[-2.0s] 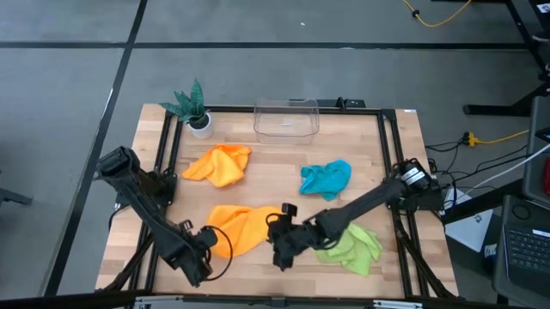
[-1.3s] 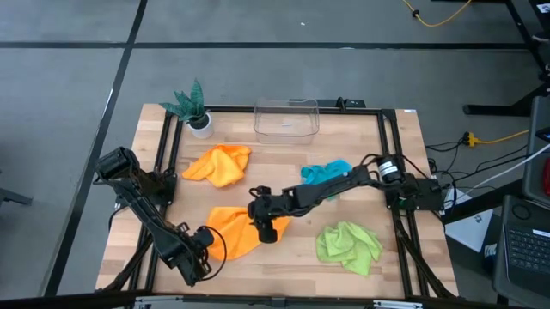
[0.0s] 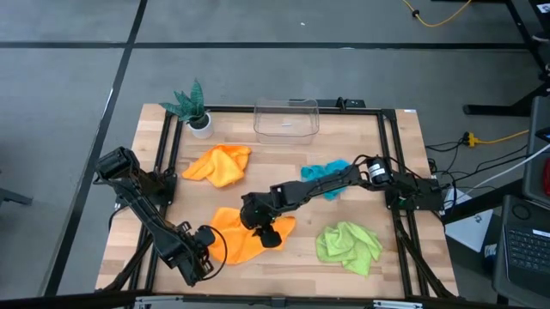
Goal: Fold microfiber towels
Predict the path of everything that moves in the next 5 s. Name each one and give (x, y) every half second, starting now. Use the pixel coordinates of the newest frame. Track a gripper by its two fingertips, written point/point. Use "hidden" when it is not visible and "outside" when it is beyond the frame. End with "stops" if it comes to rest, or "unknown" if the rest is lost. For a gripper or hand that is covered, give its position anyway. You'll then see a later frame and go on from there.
orange microfiber towel: (247, 234) (247, 237) (248, 240) (249, 243) (249, 245) (249, 248) stops
robot's right gripper: (253, 237)/(250, 229) (258, 240)/(257, 237) (260, 249)/(258, 241) (263, 265)/(258, 256) (271, 282)/(266, 273) (263, 262)/(261, 252) (273, 267)/(271, 257) (276, 276)/(272, 266) (264, 275)/(260, 265) (261, 273)/(257, 263) (273, 278)/(269, 268)

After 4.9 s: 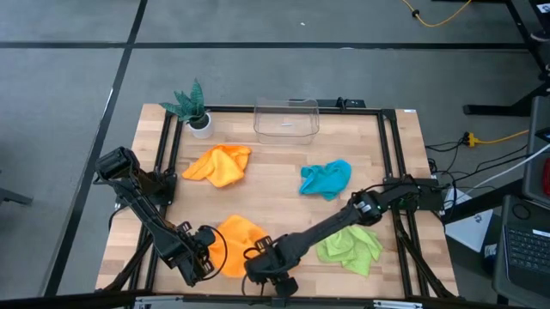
orange microfiber towel: (247, 249) (247, 249) (247, 249) (247, 249) (245, 249) (245, 249) (246, 246) (250, 233) (257, 222) (254, 253) (242, 235)
robot's left gripper: (203, 251)/(203, 251) (203, 251)/(203, 251) (203, 251)/(203, 251) (203, 251)/(203, 251) (203, 251)/(203, 251) (203, 251)/(203, 251) (203, 251)/(203, 251) (201, 243)/(201, 243) (205, 230)/(205, 230) (196, 246)/(196, 246) (189, 213)/(189, 213)
robot's right gripper: (273, 278)/(268, 268) (274, 278)/(270, 268) (279, 286)/(275, 276) (273, 279)/(268, 269) (282, 288)/(277, 278) (282, 288)/(277, 278) (279, 282)/(278, 280) (277, 243)/(277, 243) (305, 214)/(305, 214) (305, 226)/(305, 226) (278, 198)/(278, 198)

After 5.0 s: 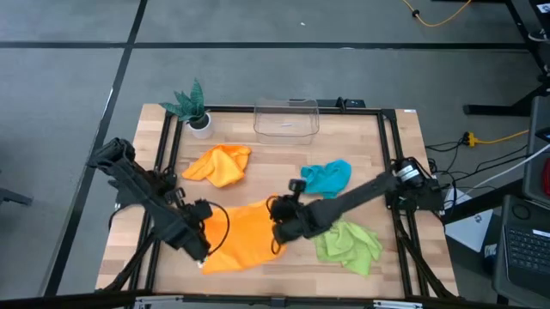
orange microfiber towel: (242, 235) (250, 249) (258, 262) (246, 233) (239, 218) (239, 222) (240, 227) stops
robot's left gripper: (189, 213)/(189, 213) (189, 211)/(189, 211) (181, 278)/(181, 278) (186, 219)/(186, 219) (180, 202)/(180, 202) (191, 231)/(191, 231) (186, 236)/(189, 242) (180, 256)/(184, 263) (213, 248)/(216, 255) (216, 243)/(219, 251) (218, 243)/(220, 251)
robot's right gripper: (278, 198)/(278, 198) (277, 174)/(277, 174) (309, 249)/(309, 249) (282, 205)/(282, 205) (275, 185)/(275, 185) (288, 213)/(288, 212) (288, 241)/(288, 230) (292, 260)/(292, 247) (289, 250)/(293, 238) (286, 237)/(291, 225) (279, 225)/(285, 214)

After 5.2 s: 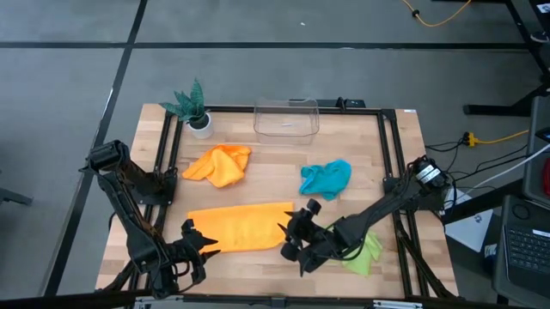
robot's left gripper: (218, 243)/(220, 251) (217, 245)/(219, 253) (213, 249)/(215, 257) (203, 241)/(206, 248) (202, 236)/(207, 246) (202, 235)/(207, 245) (210, 243)/(212, 255) (186, 249)/(189, 261) (186, 246)/(189, 258) (188, 248)/(189, 255) (189, 252)/(189, 252)
robot's right gripper: (278, 224)/(284, 213) (278, 228)/(283, 216) (281, 243)/(284, 231) (280, 241)/(283, 229) stops

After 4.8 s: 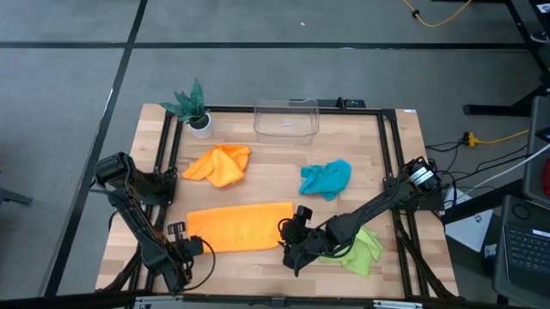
robot's left gripper: (189, 251)/(189, 251) (188, 251)/(188, 251) (188, 252)/(188, 252) (190, 253)/(190, 253) (190, 254)/(190, 254) (191, 254)/(191, 254) (191, 254)/(191, 254) (189, 255)/(189, 255) (184, 234)/(184, 234) (188, 208)/(188, 208) (183, 211)/(183, 211)
robot's right gripper: (278, 242)/(283, 225) (278, 242)/(283, 225) (278, 243)/(283, 225) (279, 245)/(283, 227) (284, 251)/(284, 234) (287, 251)/(286, 236) (287, 245)/(287, 236) (287, 234)/(287, 234) (280, 209)/(280, 209) (277, 182)/(278, 181) (279, 194)/(279, 193)

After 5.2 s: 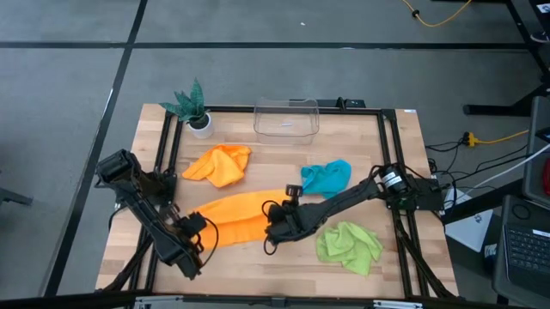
orange microfiber towel: (239, 218) (239, 220) (240, 221) (240, 222) (240, 222) (235, 229) (230, 239) (233, 241) (236, 239) stops
robot's left gripper: (188, 224)/(188, 224) (188, 235)/(188, 235) (186, 236)/(188, 241) (175, 243)/(178, 251) (192, 252)/(193, 261) (204, 242)/(206, 251) stops
robot's right gripper: (283, 205)/(283, 205) (288, 220)/(288, 220) (290, 231)/(290, 224) (290, 243)/(289, 233) (236, 243)/(239, 233) (234, 219)/(240, 212) (235, 253)/(234, 244) (239, 242)/(236, 235) (226, 224)/(229, 217) (229, 236)/(231, 229) (227, 232)/(225, 226)

